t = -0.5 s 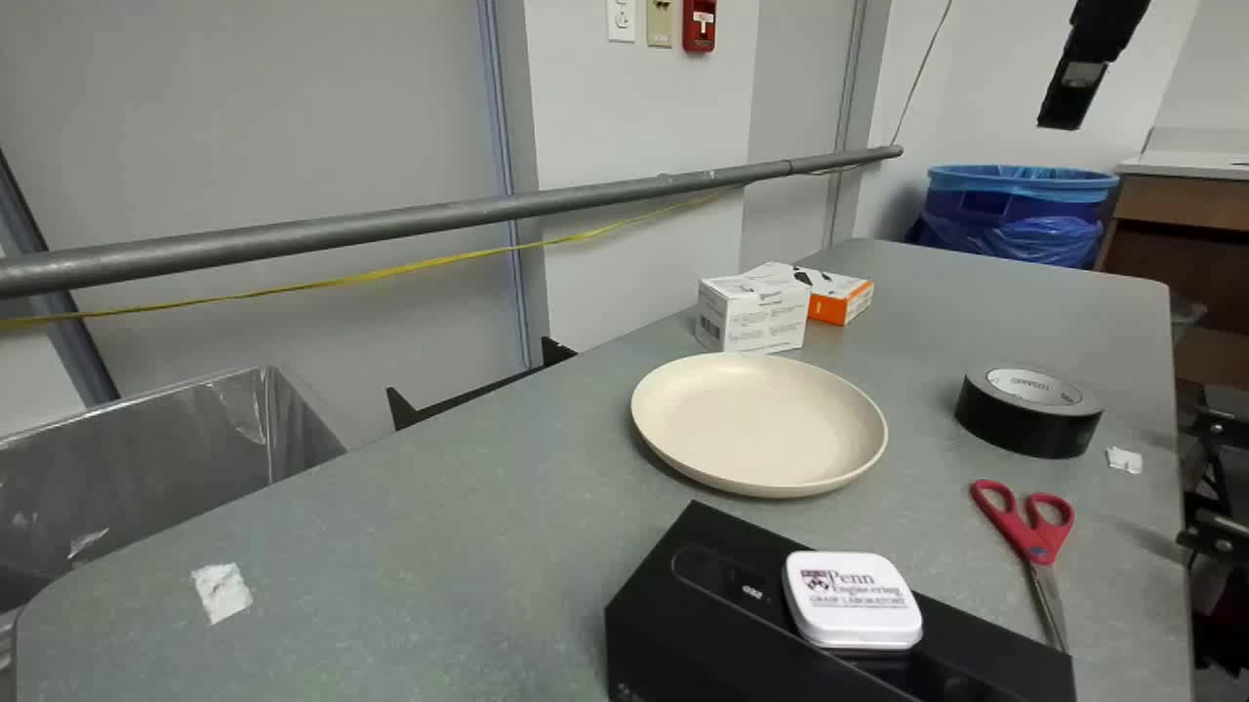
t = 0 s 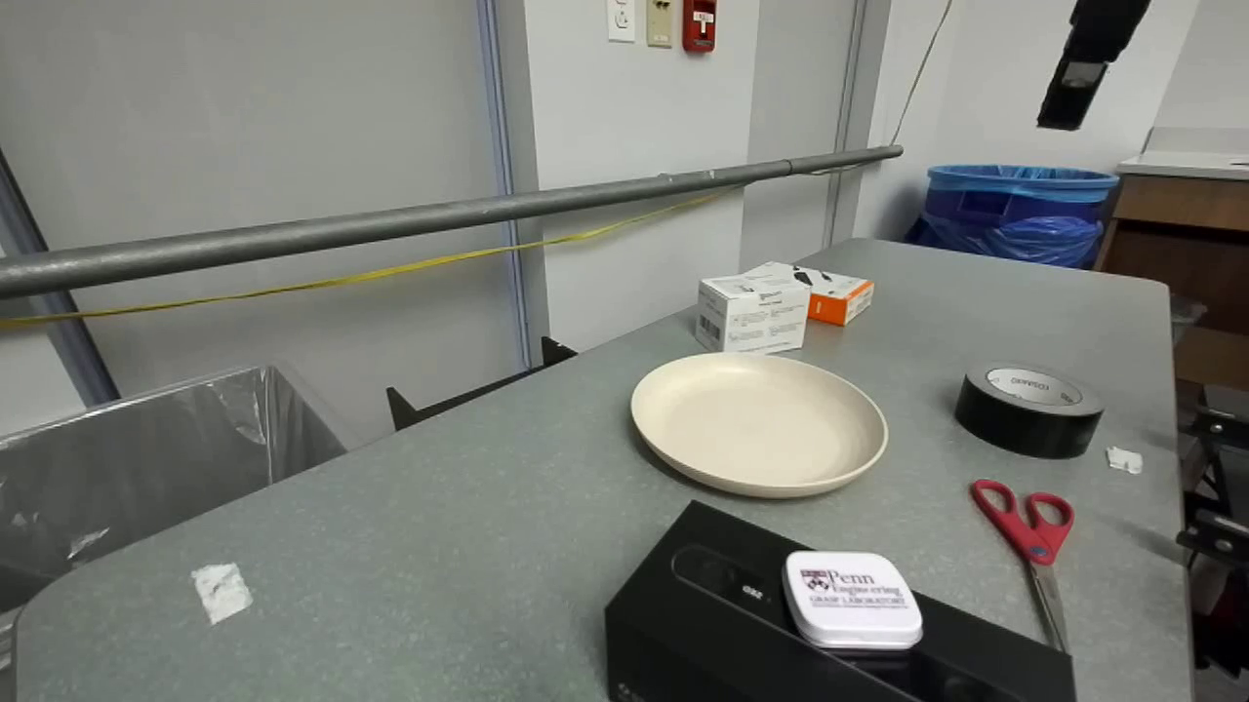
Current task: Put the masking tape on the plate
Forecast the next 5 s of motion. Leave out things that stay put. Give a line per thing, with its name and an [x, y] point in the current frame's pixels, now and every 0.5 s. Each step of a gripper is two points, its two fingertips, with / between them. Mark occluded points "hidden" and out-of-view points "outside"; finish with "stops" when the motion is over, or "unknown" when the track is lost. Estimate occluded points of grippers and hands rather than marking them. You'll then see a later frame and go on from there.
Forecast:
black tape roll: [1028, 411] [1028, 411] [1028, 411] [1028, 411] [1028, 411] [1028, 411] [1028, 412] [1027, 413] [999, 404] [925, 346] [884, 315]
gripper: [1059, 105]/[1057, 122] [1079, 170]/[1079, 195] [1033, 251]/[1015, 277] [1029, 255]/[1010, 282] [1013, 288]/[983, 313] [1040, 346]/[996, 368] [1052, 389]/[998, 408] [1022, 422]/[989, 433] [973, 406]/[959, 410] [903, 347]/[891, 352] [856, 313]/[844, 318]

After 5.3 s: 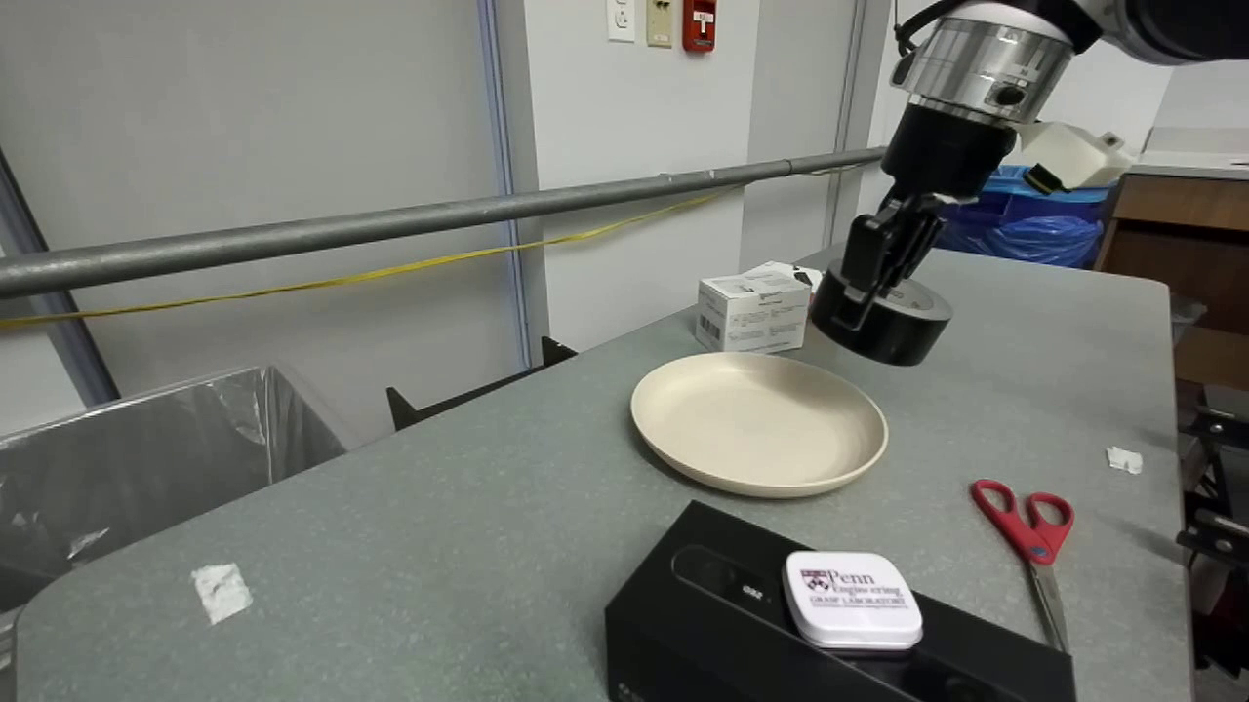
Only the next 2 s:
black tape roll: [880, 316] [822, 350] [763, 384] [750, 398] [745, 409]
gripper: [857, 318]/[845, 323] [783, 327]/[769, 331] [729, 382]/[714, 388] [725, 409]/[699, 422] [726, 370]/[664, 389]

